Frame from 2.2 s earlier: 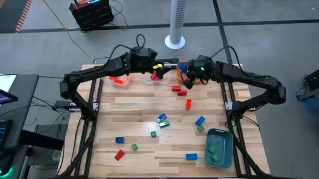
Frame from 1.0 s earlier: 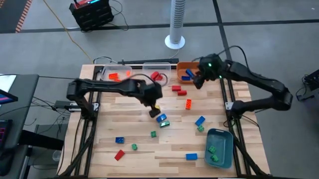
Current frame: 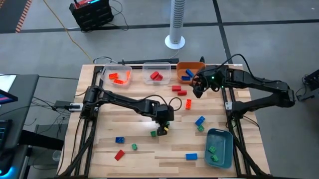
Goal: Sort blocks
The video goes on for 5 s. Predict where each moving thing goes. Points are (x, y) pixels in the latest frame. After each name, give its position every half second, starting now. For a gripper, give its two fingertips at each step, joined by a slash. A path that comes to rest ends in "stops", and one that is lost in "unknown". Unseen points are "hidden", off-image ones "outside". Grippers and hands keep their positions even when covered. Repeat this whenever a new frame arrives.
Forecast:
long green block: (164, 124) hidden hidden hidden hidden (173, 102) (173, 102) (173, 102) (175, 101) hidden hidden
robot's left gripper: (168, 120)/(168, 128) (165, 121)/(165, 128) (162, 120)/(162, 127) (158, 121)/(159, 127) (158, 120)/(158, 124) (172, 105)/(173, 108) (175, 103)/(174, 104) (176, 103)/(175, 104) (176, 102)/(175, 103) (172, 89)/(170, 90) (155, 85)/(153, 93)
robot's right gripper: (190, 85)/(193, 80) (189, 86)/(193, 81) (189, 86)/(193, 81) (189, 85)/(192, 80) (190, 84)/(193, 80) (192, 97)/(192, 89) (181, 103)/(180, 93) (175, 107)/(173, 97) (173, 104)/(173, 101) (200, 121)/(200, 118) (212, 152)/(215, 150)

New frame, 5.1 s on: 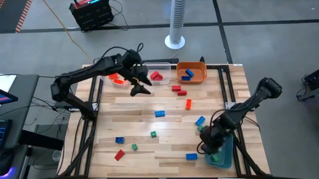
small green block: (215, 159) (221, 161) stops
robot's left gripper: (152, 86)/(150, 94) (141, 89)/(140, 97) (138, 95)/(139, 103) (133, 85)/(136, 92) (119, 107)/(120, 115) (119, 125)/(120, 134) (120, 131)/(119, 141) (121, 137)/(121, 146) (120, 137)/(120, 142) (127, 112)/(128, 116) (160, 101)/(159, 104)
robot's right gripper: (213, 153)/(215, 151) (203, 144)/(209, 140) (192, 109)/(199, 107) (192, 102)/(199, 100) (183, 102)/(189, 97) (187, 84)/(193, 78) (194, 77)/(200, 72) (194, 77)/(200, 72) (194, 77)/(200, 72) (192, 78)/(198, 72) (180, 95)/(181, 85)

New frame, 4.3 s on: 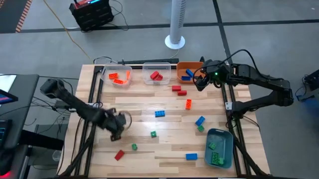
short blue block: hidden hidden hidden (177, 97) (181, 95) (184, 93) (188, 86) (192, 77) (197, 78) stops
robot's left gripper: (120, 124)/(121, 128) (148, 102)/(149, 106) (172, 101)/(171, 103) (178, 99)/(177, 101) (179, 98)/(178, 100) (177, 93)/(175, 94) (169, 90)/(169, 92) (155, 91)/(155, 99) (157, 97)/(158, 105) (159, 105)/(159, 113) (158, 109)/(158, 117)
robot's right gripper: (194, 77)/(200, 72) (183, 87)/(185, 78) (180, 101)/(178, 91) (180, 102)/(178, 91) (172, 102)/(171, 95) (176, 100)/(176, 96) (189, 80)/(190, 77) (191, 74)/(193, 72) (188, 70)/(193, 65) (196, 63)/(201, 57) (198, 70)/(202, 65)

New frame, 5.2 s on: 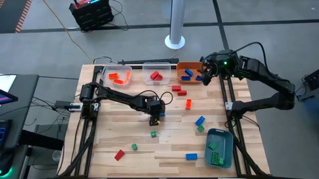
long blue block: (159, 114) (160, 114) (166, 94) (166, 90) (166, 86) (168, 84) (175, 79) (186, 73) hidden (189, 71) (189, 71)
robot's left gripper: (159, 109)/(159, 116) (158, 112)/(159, 116) (164, 92)/(165, 97) (166, 83)/(167, 88) (164, 83)/(165, 88) (164, 83)/(165, 88) (160, 81)/(163, 90) (152, 96)/(155, 103) (154, 92)/(156, 100) (154, 92)/(156, 100) (152, 93)/(154, 101)
robot's right gripper: (197, 70)/(202, 65) (197, 74)/(201, 68) (186, 85)/(189, 81) (171, 87)/(176, 83) (163, 86)/(168, 83) (162, 86)/(164, 85) (181, 80)/(183, 79) (188, 74)/(193, 72) (181, 92)/(183, 85) (182, 96)/(183, 91) (181, 97)/(181, 91)

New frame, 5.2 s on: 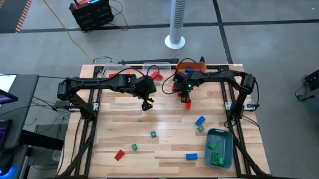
red block: (182, 93) (182, 93) (177, 88) (170, 81) (164, 74) (163, 73) (158, 71) (153, 69) (148, 75) stops
robot's left gripper: (151, 93)/(153, 101) (151, 93)/(153, 101) (156, 91)/(156, 100) (166, 81)/(167, 90) (170, 76)/(170, 84) (170, 76)/(170, 80) (162, 73)/(163, 75) (152, 73)/(154, 75) (148, 74)/(151, 77) (147, 65)/(150, 69) (144, 67)/(147, 72)
robot's right gripper: (181, 96)/(181, 91) (181, 98)/(182, 94) (171, 89)/(172, 86) (167, 77)/(167, 74) (160, 77)/(161, 74) (161, 78)/(162, 73) (167, 70)/(171, 62) (175, 82)/(181, 74) (176, 84)/(182, 76) (175, 90)/(179, 82) (175, 97)/(176, 89)

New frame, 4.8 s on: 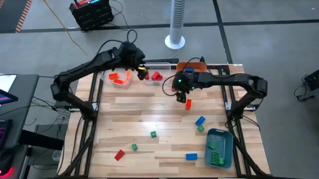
red block: (176, 88) (176, 89) (176, 89) (177, 90) hidden (158, 77) (154, 75) (152, 73) (150, 71) (149, 68) (151, 68)
robot's left gripper: (146, 63)/(149, 68) (142, 71)/(145, 76) (137, 76)/(140, 82) (122, 71)/(126, 77) (120, 71)/(124, 77) (133, 87)/(135, 93) (145, 84)/(147, 89) (154, 76)/(155, 81) (155, 75)/(156, 80) (154, 69)/(155, 73) (154, 69)/(155, 72)
robot's right gripper: (175, 94)/(177, 86) (175, 93)/(176, 85) (174, 94)/(175, 86) (174, 94)/(174, 87) (177, 98)/(176, 95) (158, 80)/(158, 77) (149, 72)/(150, 69) (149, 73)/(149, 70) (150, 71)/(151, 68) (150, 72)/(150, 69) (168, 65)/(171, 57)

